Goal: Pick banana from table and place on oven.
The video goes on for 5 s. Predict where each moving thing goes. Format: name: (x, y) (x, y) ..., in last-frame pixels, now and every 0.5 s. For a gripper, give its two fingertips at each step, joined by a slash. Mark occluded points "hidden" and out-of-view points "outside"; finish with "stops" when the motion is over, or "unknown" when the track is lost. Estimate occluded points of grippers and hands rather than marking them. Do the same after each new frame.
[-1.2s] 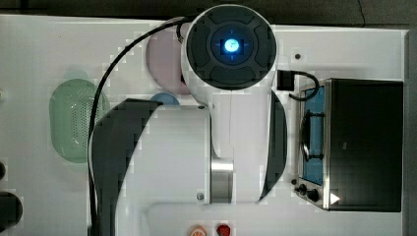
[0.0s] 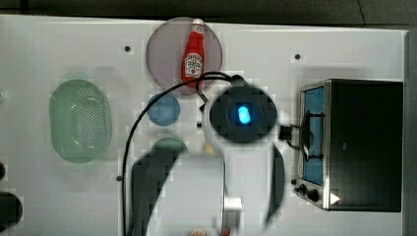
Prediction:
peeled yellow banana: (217, 141) hidden hidden (217, 141) (217, 141) (217, 139) (228, 136) (257, 131) (292, 131) (351, 149) (364, 152)
robot gripper: (218, 119)/(249, 122) (213, 114)/(238, 118) (212, 122)/(234, 127) (211, 133)/(231, 137) (215, 136)/(225, 139) (214, 133)/(225, 136) (225, 129)/(238, 133) (254, 122)/(269, 129) (287, 121)/(304, 129) (344, 146)/(361, 152) (359, 154)/(372, 152)

